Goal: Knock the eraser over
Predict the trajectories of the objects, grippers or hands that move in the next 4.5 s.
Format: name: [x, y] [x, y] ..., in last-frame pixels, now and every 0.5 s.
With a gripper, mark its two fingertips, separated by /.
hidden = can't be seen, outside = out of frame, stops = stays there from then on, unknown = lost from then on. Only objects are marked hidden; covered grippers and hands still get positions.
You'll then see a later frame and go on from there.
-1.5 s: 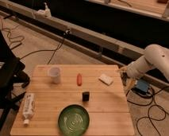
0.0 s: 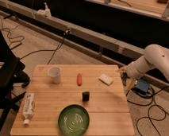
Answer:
black eraser: [86, 96] [86, 96] [86, 96] [86, 96] [86, 96] [86, 96] [86, 96] [86, 96] [82, 98] [76, 100]
robot's right gripper: [124, 90]/[118, 74] [121, 85]/[119, 79] [121, 83]/[120, 81] [118, 88]/[117, 87] [108, 93]/[107, 92] [104, 95]/[104, 94] [104, 94]/[103, 93] [99, 96]/[99, 95] [92, 96]/[91, 95] [85, 97]/[84, 96]

